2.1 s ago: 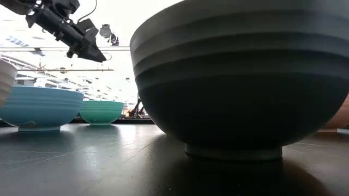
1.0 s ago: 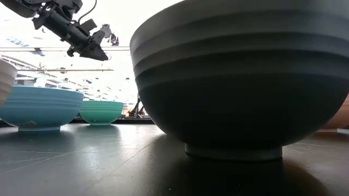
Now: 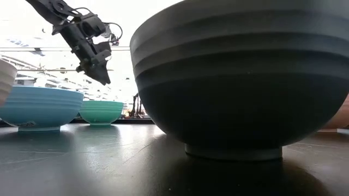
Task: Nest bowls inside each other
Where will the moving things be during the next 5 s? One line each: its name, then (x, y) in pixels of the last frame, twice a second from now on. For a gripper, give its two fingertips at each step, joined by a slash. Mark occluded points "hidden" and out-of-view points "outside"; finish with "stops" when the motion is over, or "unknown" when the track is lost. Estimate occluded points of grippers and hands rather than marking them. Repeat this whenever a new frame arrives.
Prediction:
left gripper: (104, 85)/(110, 83) (97, 88)/(103, 86) (91, 91)/(96, 89) (92, 96)/(97, 94) (94, 99)/(99, 97) (94, 99)/(99, 97) (97, 105)/(96, 103) (100, 104)/(101, 102) (101, 100)/(105, 98) (99, 99)/(103, 97) (98, 100)/(102, 98)

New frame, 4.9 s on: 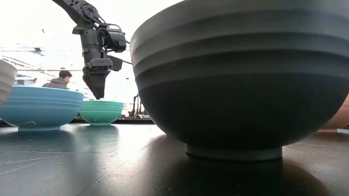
green bowl: (101, 112) (101, 112) (101, 112) (101, 112) (99, 112) (100, 104) (117, 88) (128, 79) hidden hidden hidden
left gripper: (98, 100)/(103, 97) (98, 101)/(98, 101) (98, 102)/(100, 101) (99, 107)/(100, 106) (99, 114)/(99, 112) (104, 105)/(104, 103) (122, 87)/(122, 85) (140, 70)/(141, 68) (160, 55)/(161, 54) (170, 55)/(171, 54) (174, 65)/(175, 63)

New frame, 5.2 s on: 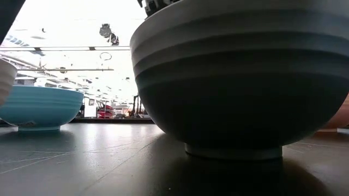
left gripper: (176, 70)/(177, 68) (174, 79)/(175, 77) (174, 81)/(175, 79) (176, 88)/(177, 87) (179, 91)/(180, 89) (188, 78)/(189, 76) (188, 77)/(189, 75) (189, 80)/(190, 79) (190, 81)/(191, 79) (190, 81)/(190, 79) (190, 85)/(189, 82)

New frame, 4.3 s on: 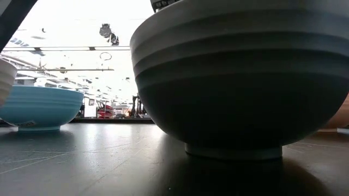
left gripper: (190, 79)/(191, 78) (190, 84)/(190, 81) (191, 88)/(188, 84) (186, 61)/(183, 59) (164, 23)/(163, 19) (139, 20)/(140, 16) (121, 39)/(122, 35) (110, 48)/(112, 46) (111, 46)/(114, 43) (111, 47)/(113, 45) (110, 48)/(112, 46)

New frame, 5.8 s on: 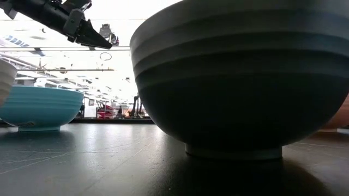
left gripper: (110, 48)/(112, 46) (110, 48)/(112, 46) (110, 49)/(112, 46) (109, 50)/(110, 47) (109, 52)/(110, 48) (109, 52)/(110, 49) (108, 53)/(109, 49) (108, 53)/(109, 50) stops

